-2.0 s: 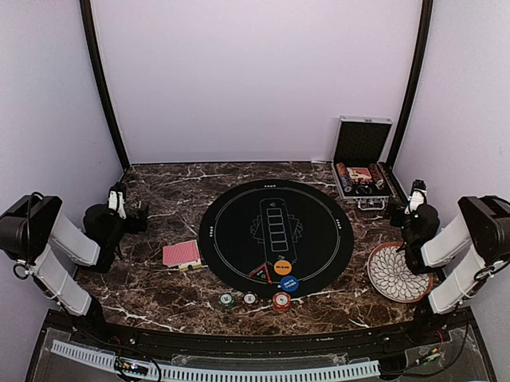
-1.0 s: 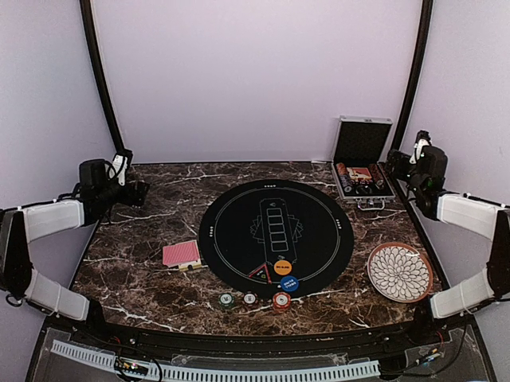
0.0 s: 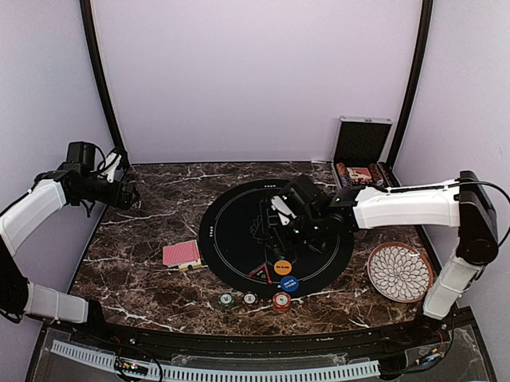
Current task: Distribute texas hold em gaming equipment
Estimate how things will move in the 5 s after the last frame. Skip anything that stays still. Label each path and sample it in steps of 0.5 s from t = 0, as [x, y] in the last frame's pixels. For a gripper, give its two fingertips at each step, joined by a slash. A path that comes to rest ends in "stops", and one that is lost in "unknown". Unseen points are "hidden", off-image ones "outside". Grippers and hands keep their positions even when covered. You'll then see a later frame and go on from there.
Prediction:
black and red triangular all-in marker: [261, 275] [261, 275] [260, 274] [260, 274] [246, 267] [226, 243] [218, 234] [214, 231] stops
right gripper: [277, 256]/[267, 240] [269, 281]/[255, 268] [268, 286]/[254, 273] [267, 286]/[255, 275] [254, 278]/[241, 266] [236, 254]/[225, 242] [236, 250]/[224, 235] [266, 254]/[256, 239] [280, 274]/[270, 259] [284, 278]/[274, 263] [285, 275]/[275, 262]

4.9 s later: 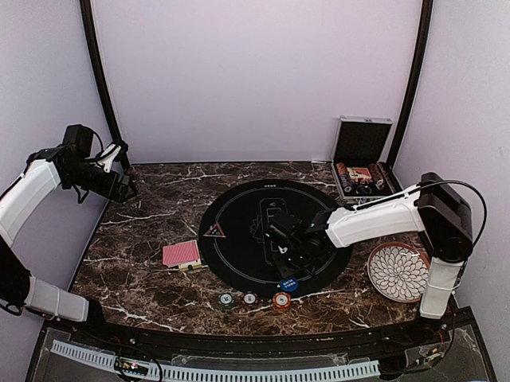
orange big blind button: hidden [282, 264] [282, 264] hidden hidden hidden hidden hidden hidden [273, 197] [273, 197]
right gripper: [284, 277]/[275, 263] [286, 267]/[277, 256] [284, 267]/[276, 253] [286, 276]/[276, 259] [284, 274]/[276, 259] [282, 257]/[274, 245] [278, 232]/[271, 221] [274, 207]/[269, 196] [282, 242]/[273, 229] [287, 275]/[274, 260] [288, 290]/[278, 277]

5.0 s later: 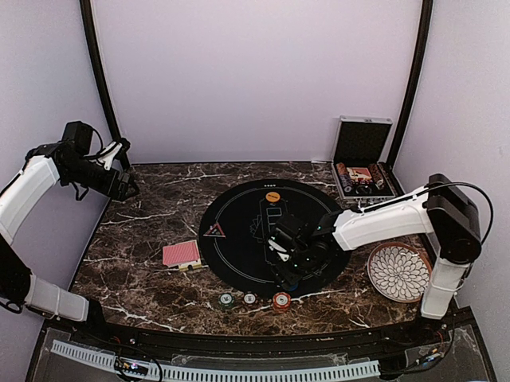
blue small blind button: [289, 283] [296, 283] [306, 284] hidden hidden [319, 273] [319, 273] [319, 273] [319, 273] hidden hidden
right gripper: [288, 290]/[278, 277] [296, 287]/[284, 273] [308, 280]/[298, 267] [310, 291]/[300, 277] [315, 291]/[305, 276] [312, 279]/[301, 265] [296, 290]/[282, 274] [286, 306]/[268, 292] [286, 311]/[267, 296] [289, 312]/[271, 299] [291, 312]/[273, 299]

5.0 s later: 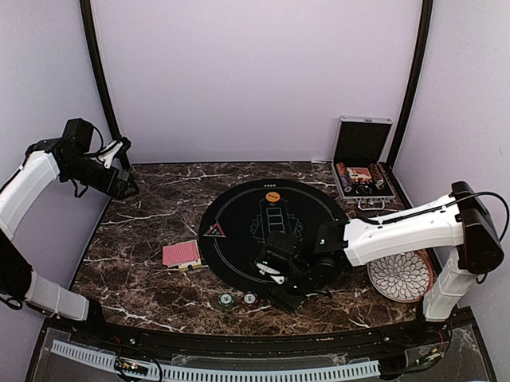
right gripper: [291, 312]/[273, 299] [292, 308]/[275, 297] [286, 273]/[272, 261] [288, 218]/[277, 207] [292, 208]/[281, 201] [292, 209]/[281, 202] [288, 203]/[275, 196] [283, 275]/[269, 261] [286, 308]/[266, 294] [286, 311]/[266, 297] [288, 312]/[269, 299]

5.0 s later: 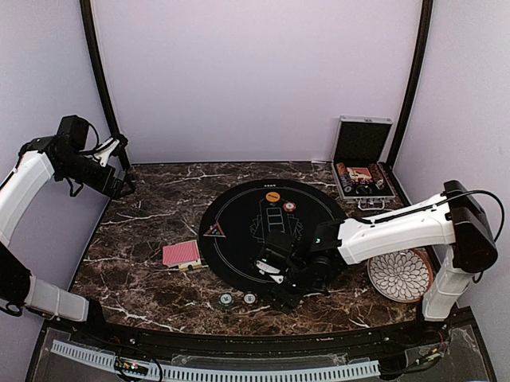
right gripper: [288, 312]/[269, 299] [290, 310]/[273, 298] [291, 310]/[275, 299] [292, 309]/[275, 298] [292, 309]/[275, 298] [272, 296]/[257, 285] [244, 277]/[231, 266] [219, 260]/[207, 248] [221, 259]/[209, 246] [221, 256]/[207, 241] [240, 272]/[225, 257]

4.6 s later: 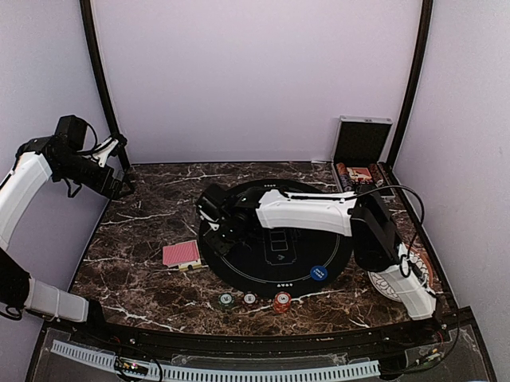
right gripper: [221, 255]/[207, 240] [243, 275]/[228, 260] [266, 294]/[248, 279] [285, 310]/[265, 296] [286, 310]/[267, 297] [288, 309]/[271, 298] [288, 306]/[272, 295] [284, 295]/[270, 283] [298, 285]/[286, 273] [300, 284]/[288, 272] [298, 280]/[286, 267]

